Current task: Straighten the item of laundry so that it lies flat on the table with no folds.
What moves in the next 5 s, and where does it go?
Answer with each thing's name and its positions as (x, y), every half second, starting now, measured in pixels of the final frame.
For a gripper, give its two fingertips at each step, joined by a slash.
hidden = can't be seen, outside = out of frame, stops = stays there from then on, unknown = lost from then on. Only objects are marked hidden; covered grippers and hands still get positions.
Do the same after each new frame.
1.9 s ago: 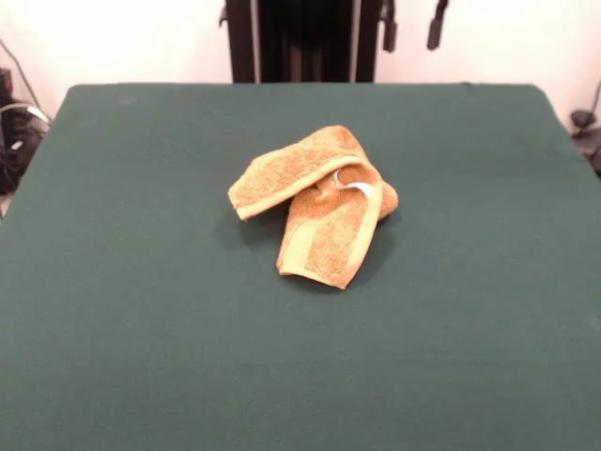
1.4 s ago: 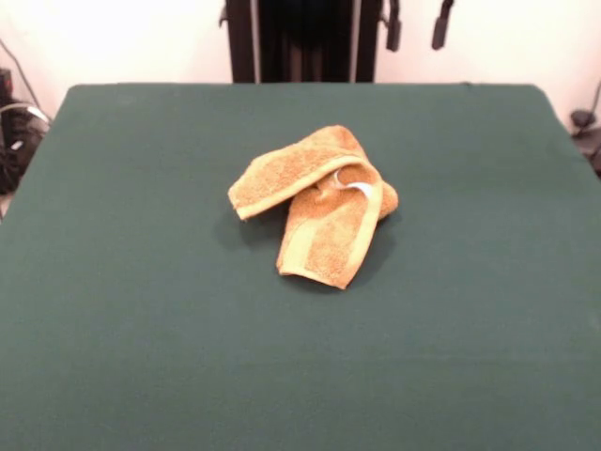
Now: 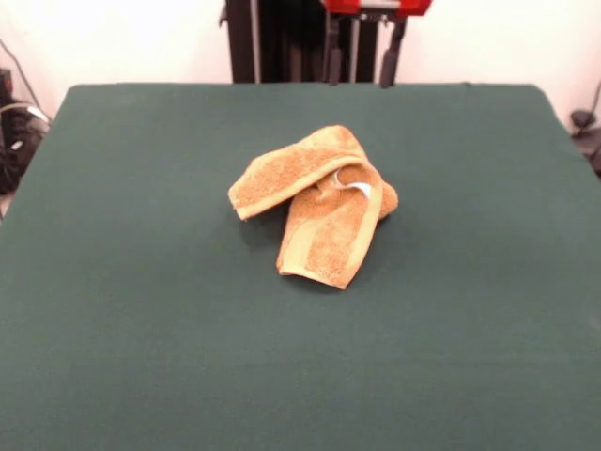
gripper: (389, 93)/(347, 91) (338, 104)/(297, 100) (301, 109)/(262, 101) (291, 125)/(256, 115) (319, 138)/(286, 128) (339, 149)/(306, 139) (367, 160)/(332, 151) (361, 178)/(326, 168) (366, 182)/(330, 172) (383, 173)/(347, 163) (363, 171)/(329, 160)

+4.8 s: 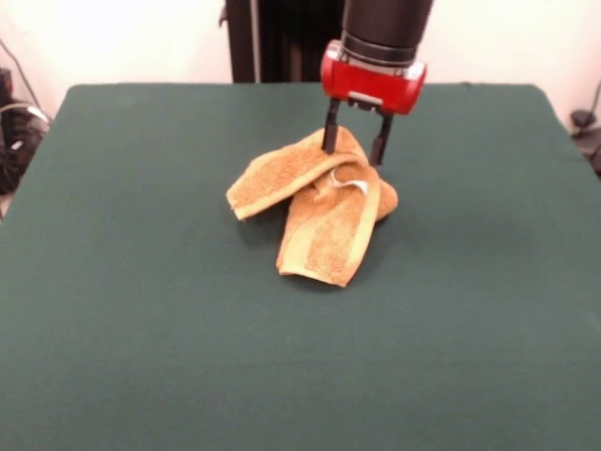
gripper: (374, 171)/(339, 161) (356, 172)/(323, 160) (412, 160)/(379, 149) (408, 157)/(376, 146) (367, 170)/(336, 158) (364, 187)/(334, 175) (369, 175)/(337, 164) (363, 158)/(325, 145) (373, 158)/(331, 145) (425, 135)/(383, 125) (405, 141)/(365, 131)

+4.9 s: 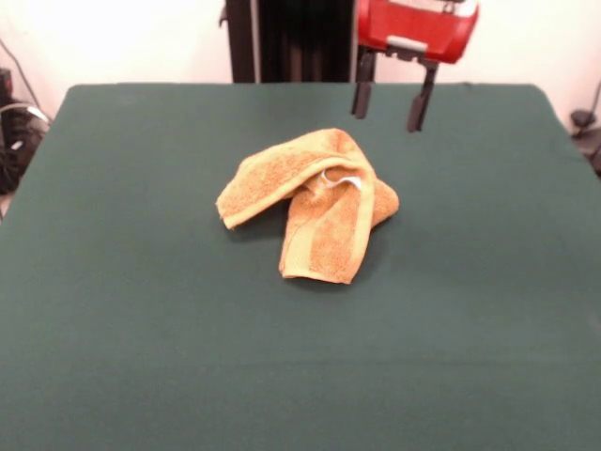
orange towel: (313, 200) (313, 200) (313, 200) (313, 200) (313, 200) (313, 200) (310, 199) (309, 199) (302, 199) (286, 203) (268, 212)
gripper: (407, 140)/(366, 130) (372, 172)/(335, 160) (379, 178)/(343, 167) (384, 178)/(347, 166) (385, 176)/(349, 165) (378, 177)/(344, 166) (369, 192)/(337, 181) (368, 194)/(336, 183) (348, 198)/(316, 187) (309, 217)/(278, 206) (271, 228)/(238, 218)

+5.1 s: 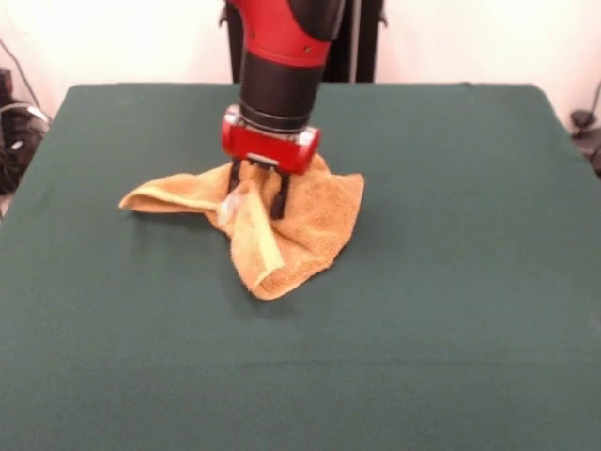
orange towel: (265, 214) (255, 220) (252, 224) (257, 228) (257, 229) (257, 229) (257, 229) (263, 227) (270, 224) (268, 225) (276, 226)
gripper: (280, 227)/(248, 216) (221, 240)/(187, 229) (209, 249)/(172, 238) (247, 251)/(208, 241) (316, 205)/(272, 196) (337, 190)/(291, 180) (317, 215)/(278, 207) (352, 218)/(319, 211) (359, 222)/(326, 214) (354, 228)/(321, 220) (361, 227)/(328, 218)

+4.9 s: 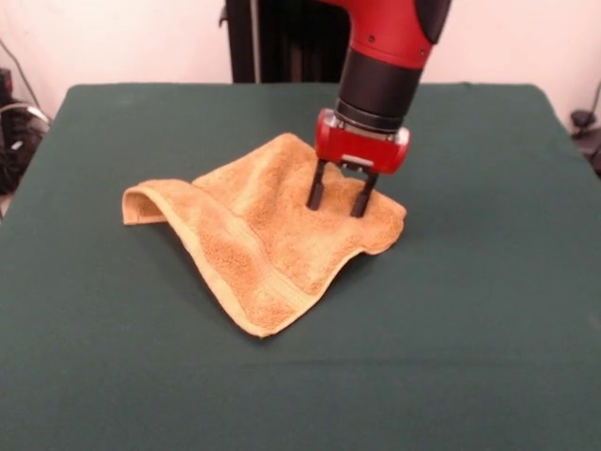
orange towel: (269, 225) (301, 228) (328, 229) (330, 229) (331, 229) (326, 228) stops
gripper: (359, 227)/(326, 219) (391, 226)/(358, 219) (436, 226)/(402, 219) (457, 230)/(422, 222) (433, 234)/(398, 226) (395, 235)/(359, 226) (321, 219)/(284, 208) (299, 213)/(262, 202) (300, 226)/(267, 217) (300, 228)/(267, 219) (314, 225)/(280, 215)

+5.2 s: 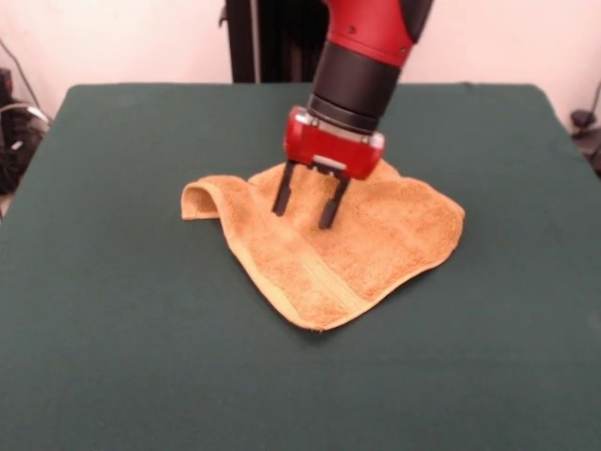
gripper: (325, 236)/(291, 226) (346, 271)/(308, 260) (340, 278)/(302, 267) (333, 282)/(297, 271) (337, 285)/(302, 273) (337, 288)/(302, 274) (363, 289)/(330, 270) (442, 273)/(408, 253) (460, 209)/(419, 191) (353, 145)/(316, 130) (410, 133)/(373, 119)

